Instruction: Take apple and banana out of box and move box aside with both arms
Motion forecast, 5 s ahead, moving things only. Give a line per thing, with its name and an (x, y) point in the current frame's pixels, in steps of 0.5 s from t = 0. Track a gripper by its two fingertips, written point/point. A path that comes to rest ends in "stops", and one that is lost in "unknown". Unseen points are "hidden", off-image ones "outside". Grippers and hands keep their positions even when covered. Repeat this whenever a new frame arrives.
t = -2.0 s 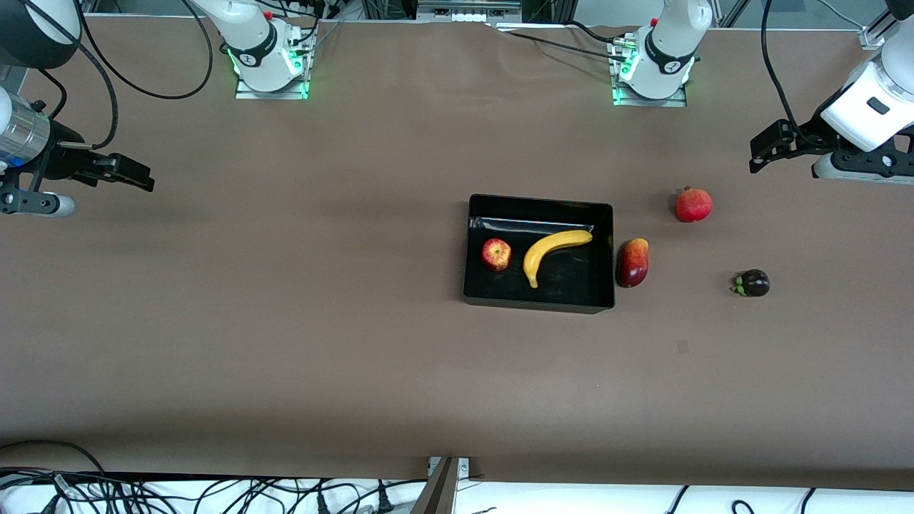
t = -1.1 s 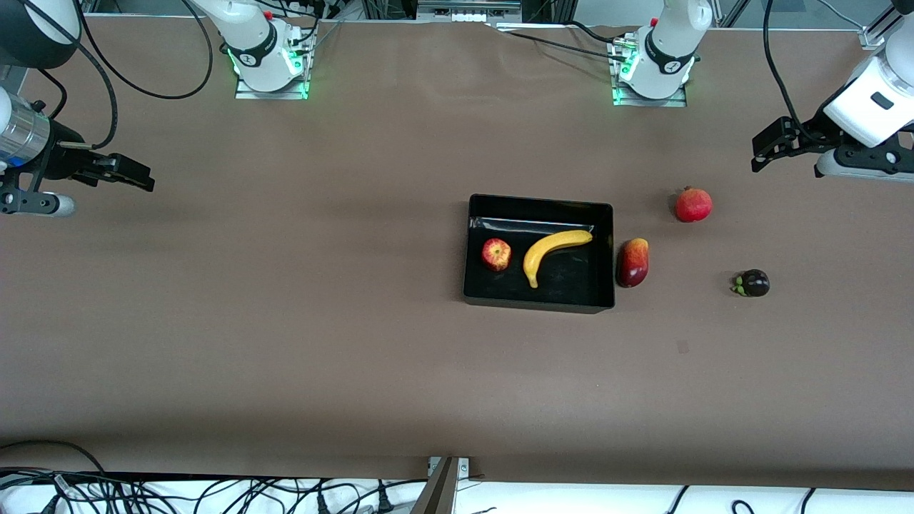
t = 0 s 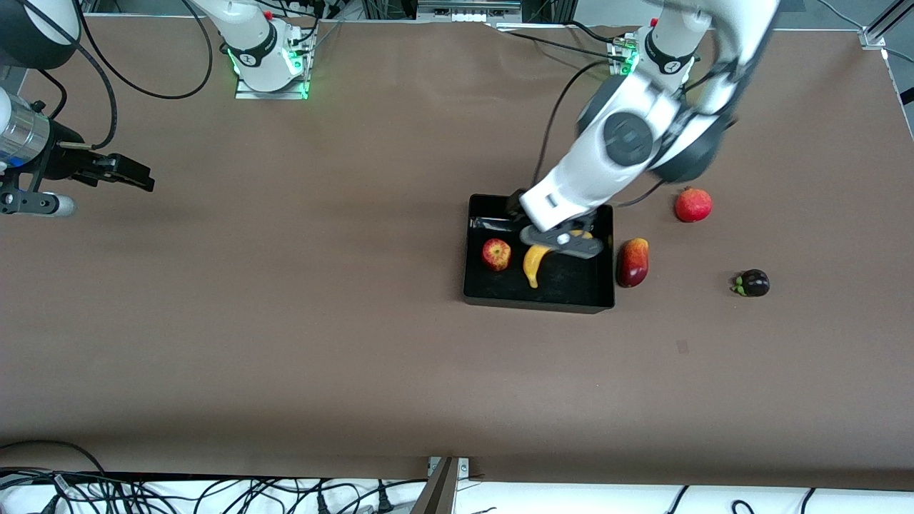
red-yellow apple: (496, 254) (496, 254) hidden hidden (494, 264) (559, 265) (644, 265) (676, 273) stops
robot's left gripper: (517, 217)/(559, 227) (481, 236)/(518, 246) (478, 241)/(514, 252) (478, 244)/(513, 255) (484, 251)/(508, 260) (527, 252)/(553, 262) (650, 250)/(675, 266) (672, 265)/(693, 281) (670, 264)/(697, 284) (628, 234)/(661, 263) (561, 234)/(592, 260)

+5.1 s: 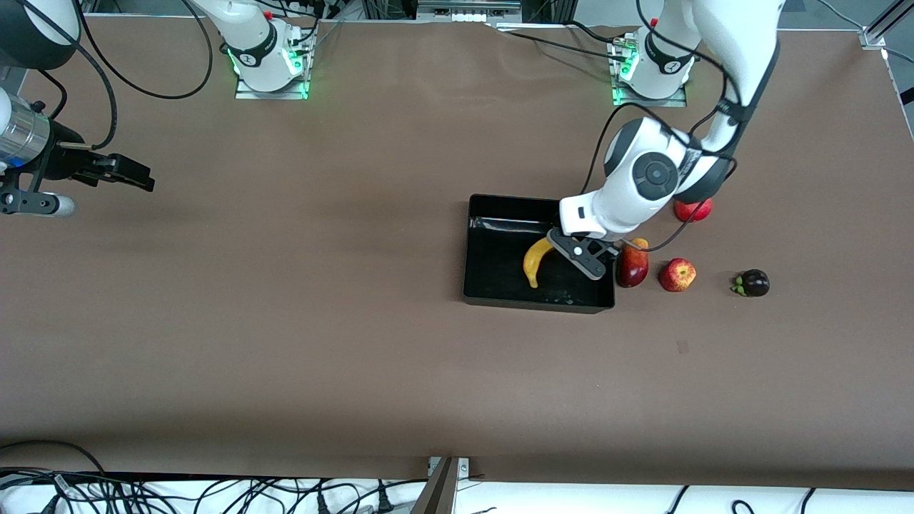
yellow banana: (551, 250) (551, 250) (551, 250) (551, 260) (556, 257) (606, 264) (677, 290) (709, 327) (698, 333) stops
robot's left gripper: (557, 235)/(588, 261) (550, 237)/(578, 261) (549, 232)/(576, 256) (551, 242)/(566, 255) (551, 241)/(562, 251) (583, 231)/(596, 242) (679, 265)/(691, 276) (698, 308)/(709, 318) (687, 315)/(708, 333) (735, 248)/(782, 272) (770, 142)/(829, 152)
robot's right gripper: (101, 182)/(150, 186) (101, 182)/(150, 186) (101, 182)/(150, 186) (101, 182)/(150, 186) (101, 182)/(150, 186) (101, 182)/(150, 186) (101, 182)/(150, 186) (103, 179)/(152, 184) (191, 191)/(236, 187) (335, 227)/(375, 231) (408, 235)/(447, 239)

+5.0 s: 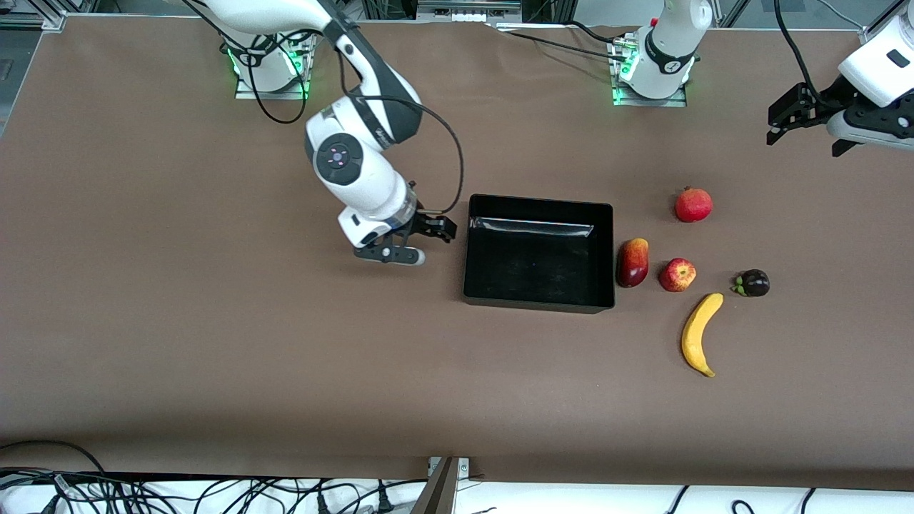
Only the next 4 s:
black rectangular box: (538, 254) (538, 254) (532, 255) (447, 273) (377, 273) (309, 270) (265, 271) stops
robot's left gripper: (769, 142)/(828, 153) (767, 147)/(826, 155) (757, 150)/(816, 158) (751, 151)/(809, 159) stops
robot's right gripper: (406, 234)/(445, 238) (445, 237)/(481, 239) (459, 240)/(472, 241) (385, 251)/(387, 251) (254, 262)/(256, 262) (221, 266)/(223, 266) (190, 256)/(198, 256) (123, 223)/(165, 224) (95, 217)/(144, 218)

